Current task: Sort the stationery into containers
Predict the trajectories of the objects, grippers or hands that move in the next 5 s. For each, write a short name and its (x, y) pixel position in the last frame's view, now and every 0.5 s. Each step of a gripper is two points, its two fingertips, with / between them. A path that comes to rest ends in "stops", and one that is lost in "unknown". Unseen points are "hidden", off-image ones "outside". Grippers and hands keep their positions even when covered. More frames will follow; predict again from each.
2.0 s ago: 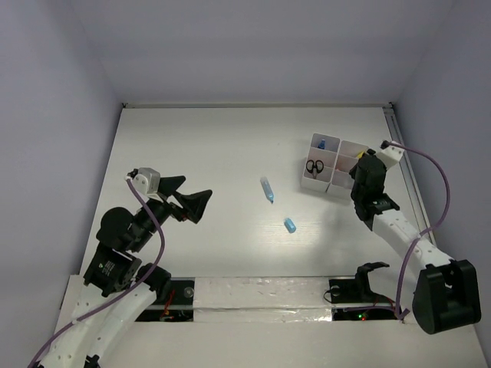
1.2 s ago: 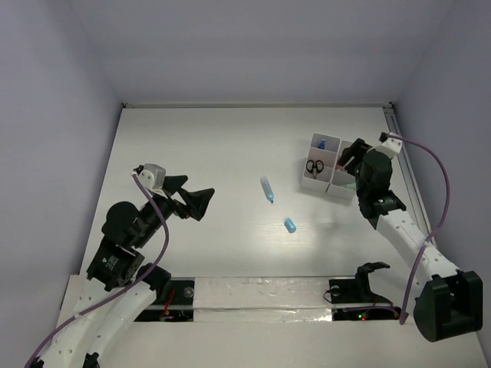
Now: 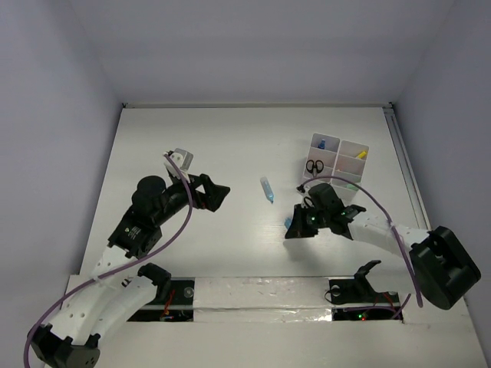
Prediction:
blue highlighter cap: (290, 225) (287, 220) (282, 210) stops
robot's left gripper: (205, 178)/(229, 188) (204, 178)/(228, 187) (203, 177)/(226, 186) (200, 176)/(224, 185) (200, 176)/(224, 185) (201, 176)/(225, 185) (199, 175)/(223, 184) (197, 174)/(221, 183) (206, 174)/(229, 181) (246, 189)/(262, 194) (257, 187)/(270, 196)
robot's right gripper: (284, 237)/(284, 237) (289, 232)/(289, 232) (287, 204)/(287, 204) (281, 192)/(287, 191) (275, 204)/(284, 202) (269, 191)/(279, 189) (252, 181)/(262, 179) (237, 201)/(244, 198) (258, 191)/(265, 187) (295, 184)/(304, 181) (302, 184)/(310, 182)

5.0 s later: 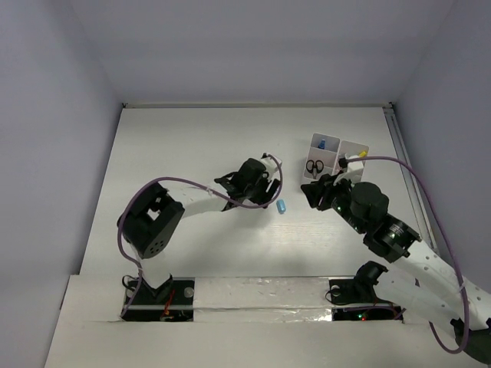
blue highlighter body: hidden hidden hidden hidden (259, 189) (252, 199) (251, 204) (252, 204) (249, 210) (252, 222) (253, 219)
blue highlighter cap: (281, 206) (281, 206) (281, 206) (281, 206) (281, 206) (281, 206) (281, 206) (282, 205) (284, 189) (268, 159) (264, 165)
robot's left gripper: (256, 187)/(270, 197) (259, 192)/(266, 198) (260, 193)/(268, 198) (263, 196)/(265, 198) (253, 199)/(257, 201) (248, 200)/(252, 202) (248, 206)/(252, 208) (250, 207)/(253, 209) (247, 211)/(250, 212) (251, 222)/(253, 222) (255, 211)/(256, 211)
robot's right gripper: (302, 184)/(310, 181) (303, 184)/(311, 182) (302, 184)/(310, 182) (301, 184)/(310, 182) (292, 200)/(306, 198) (277, 205)/(292, 202) (273, 201)/(286, 198) (279, 201)/(284, 199) (279, 185)/(284, 184) (264, 152)/(266, 151) (259, 158)/(260, 158)

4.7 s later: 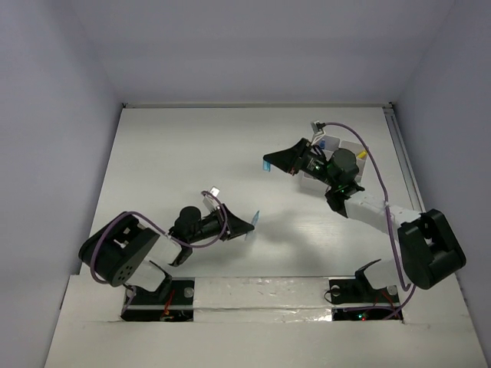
blue highlighter body: (252, 225) (253, 213) (254, 202) (252, 200) (251, 198) (251, 197) (252, 195) (252, 195) (251, 196) (250, 198) (247, 196)
blue highlighter cap: (267, 163) (261, 167) (257, 171) (257, 174) (256, 176) (256, 176) (257, 175) (258, 175) (257, 177) (255, 178) (252, 176)
robot's left gripper: (252, 226)/(253, 225) (253, 202)/(254, 203) (253, 202)/(254, 203) (251, 199)/(252, 200) (250, 198)/(251, 199) (250, 196)/(251, 198) (250, 194)/(252, 196) (250, 193)/(252, 194) (249, 195)/(250, 196) stops
robot's right gripper: (264, 155)/(265, 155) (258, 159)/(258, 159) (255, 163)/(255, 163) (255, 166)/(255, 166) (253, 171)/(253, 171) (253, 170)/(253, 170) (254, 169)/(254, 169) (258, 169)/(258, 169) (256, 172)/(255, 171) (254, 175)/(253, 173) (248, 175)/(247, 173)

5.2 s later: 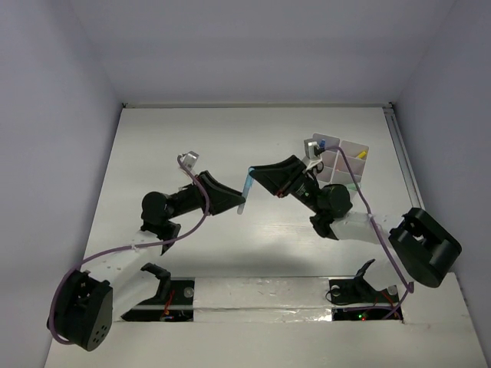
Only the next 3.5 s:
blue highlighter body: (245, 195) (239, 188) (249, 184) (290, 174) hidden (345, 182) stops
blue highlighter cap: (250, 176) (255, 176) (264, 173) (269, 172) hidden hidden (354, 179) (354, 179)
robot's left gripper: (244, 193)/(244, 195) (237, 183)/(237, 185) (223, 161)/(225, 176) (195, 160)/(213, 174) (180, 169)/(206, 177) (177, 170)/(204, 178) (176, 170)/(203, 177) (166, 167)/(194, 175)
robot's right gripper: (248, 175)/(247, 172) (255, 177)/(254, 174) (241, 193)/(241, 191) (309, 154)/(314, 154) (359, 159)/(365, 162) (355, 164)/(360, 167) (348, 136)/(371, 147) (346, 146)/(369, 144)

